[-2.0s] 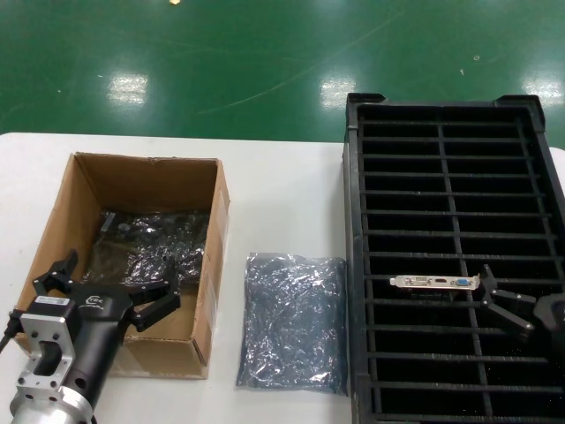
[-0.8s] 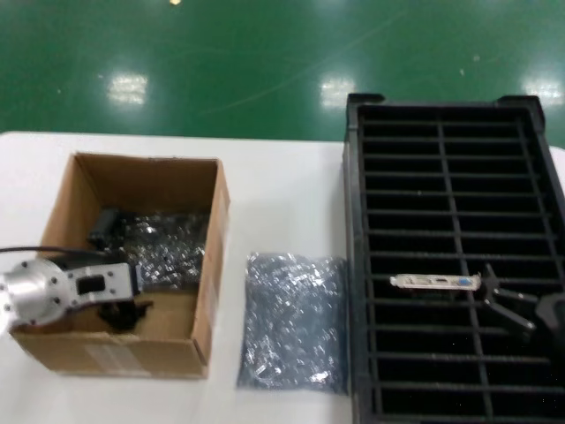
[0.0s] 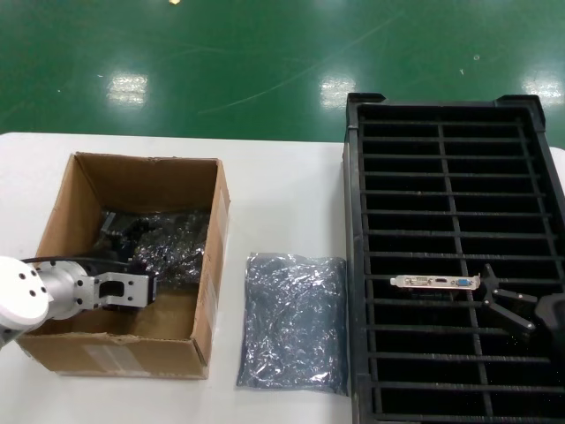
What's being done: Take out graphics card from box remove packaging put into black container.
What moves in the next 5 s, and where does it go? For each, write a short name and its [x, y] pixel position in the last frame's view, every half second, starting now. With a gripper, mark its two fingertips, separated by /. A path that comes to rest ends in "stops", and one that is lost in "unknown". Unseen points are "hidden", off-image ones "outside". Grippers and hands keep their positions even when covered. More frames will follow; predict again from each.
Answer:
graphics card: [152, 248] [153, 245] [153, 238] [151, 232] [148, 226] [149, 214] [150, 200] [175, 207] [194, 218] [201, 223] [201, 223]
translucent anti-static bag: [150, 249] [152, 246] [155, 239] [155, 233] [155, 227] [159, 215] [165, 201] [191, 207] [209, 217] [216, 222] [216, 222]
robot's left gripper: [148, 229]/[147, 290] [143, 233]/[142, 270] [137, 238]/[137, 250] [133, 241]/[133, 246] [129, 210]/[130, 214] [114, 173]/[115, 178] [103, 146]/[105, 152] [171, 190]/[172, 195] [180, 194]/[182, 199] stops
robot's right gripper: [490, 268]/outside [490, 268]/outside [490, 268]/outside [490, 268]/outside [490, 268]/outside [490, 268]/outside [490, 268]/outside [490, 268]/outside [474, 260]/outside [350, 255]/[428, 229] [322, 274]/[378, 244]

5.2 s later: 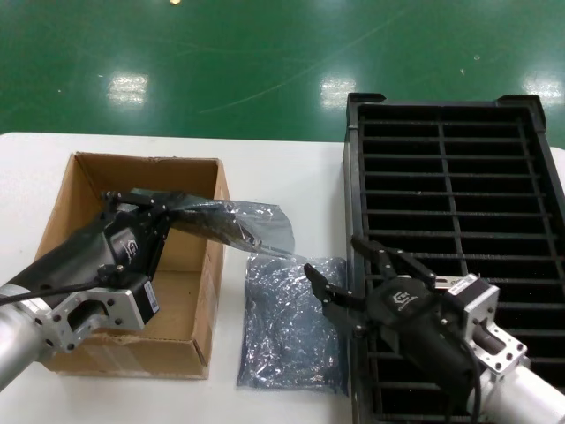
graphics card: [201, 223] [201, 223] [201, 223] [200, 223] [196, 222] [191, 220] [192, 221] [197, 229] [209, 235] [299, 242] [407, 250]
translucent anti-static bag: [216, 222] [216, 222] [215, 222] [213, 222] [210, 225] [209, 226] [208, 225] [209, 227] [208, 224] [213, 211] [221, 194]
robot's right gripper: [315, 272]/[364, 242] [291, 254]/[311, 237] [270, 234]/[275, 229] [250, 236]/[254, 233] [230, 239]/[239, 229] [220, 241]/[241, 216] [221, 234]/[236, 218] [223, 236]/[230, 228] [242, 240]/[249, 230] [330, 244]/[338, 233] [451, 251]/[459, 241]

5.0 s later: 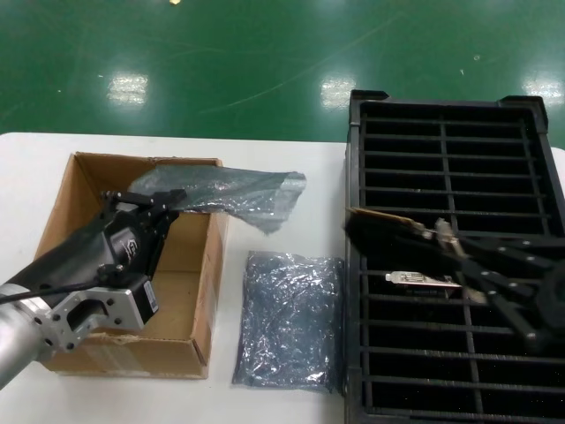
graphics card: [407, 250] [423, 290] [422, 338] [434, 357] [445, 360] [448, 353] [450, 355] [445, 354] [439, 354] [435, 355] [429, 354]
robot's right gripper: [451, 251]/[459, 241] [464, 272]/[470, 261] [462, 332]/[465, 320] [475, 346]/[478, 334] [486, 357]/[488, 345] [488, 344]/[491, 332] [492, 342]/[494, 329] [479, 339]/[481, 327] [464, 336]/[465, 324] [459, 335]/[459, 323] [434, 335]/[434, 322]

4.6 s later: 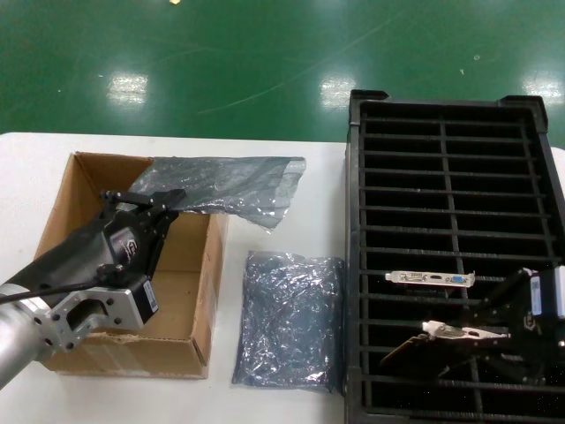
graphics card: [434, 355] [428, 353] [425, 363] stops
translucent anti-static bag: [221, 188] [221, 188] [221, 188] [221, 187] [221, 187] [248, 192] [282, 198] [310, 216] [284, 250] [267, 281] [280, 290]
robot's left gripper: [180, 194]/[182, 199] [180, 194]/[182, 199] [180, 194]/[182, 199] [180, 194]/[182, 199] [180, 194]/[182, 199] [197, 194]/[201, 198] [260, 255]/[264, 256] [287, 233]/[291, 233] [262, 270]/[270, 270] [217, 186]/[243, 186] [108, 85]/[180, 103]
robot's right gripper: [455, 336]/[455, 324] [433, 334]/[433, 318] [442, 337]/[446, 296] [426, 277]/[458, 218] [498, 196]/outside [508, 193]/outside stops

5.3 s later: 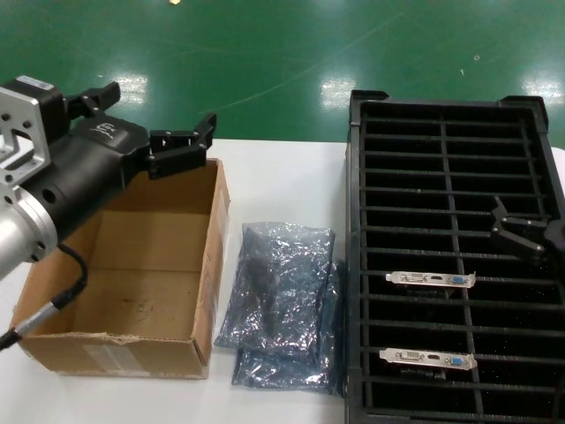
robot's left gripper: [122, 89]/[206, 115] [134, 105]/[228, 137] [131, 132]/[226, 161] [112, 176]/[206, 196] [85, 239]/[178, 248] [79, 254]/[172, 261] stops
robot's right gripper: [501, 199]/outside [495, 209]/outside [492, 223]/outside [493, 242]/outside [495, 265]/outside [496, 270]/outside stops

